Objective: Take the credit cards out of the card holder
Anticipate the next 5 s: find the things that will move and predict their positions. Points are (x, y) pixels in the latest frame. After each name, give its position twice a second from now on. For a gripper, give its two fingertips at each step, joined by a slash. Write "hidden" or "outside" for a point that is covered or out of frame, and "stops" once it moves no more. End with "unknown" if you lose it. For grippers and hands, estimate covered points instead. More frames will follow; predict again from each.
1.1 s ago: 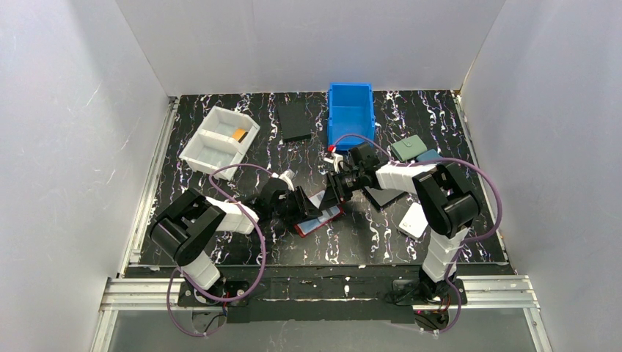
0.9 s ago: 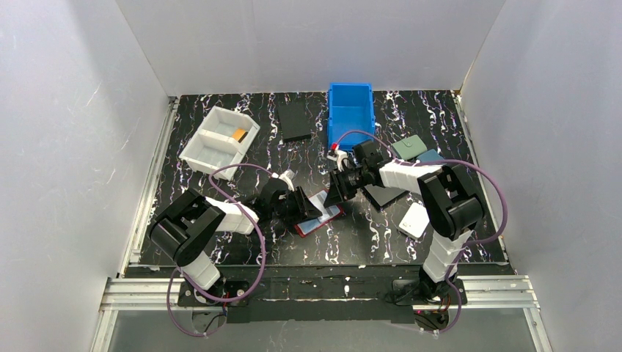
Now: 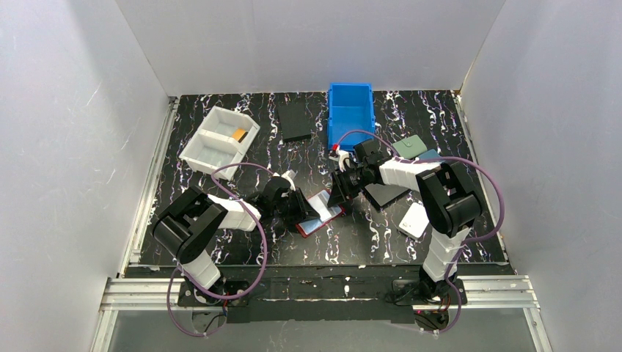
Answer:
robot's right gripper: (327, 205)/(330, 203) (326, 203)/(328, 202) (322, 201)/(323, 201) (319, 206)/(320, 205) (316, 210)/(317, 209) (314, 210)/(315, 210) (313, 210)/(314, 210) (313, 212)/(314, 211) (314, 211)/(316, 211) (317, 208)/(320, 208) (318, 204)/(321, 204)

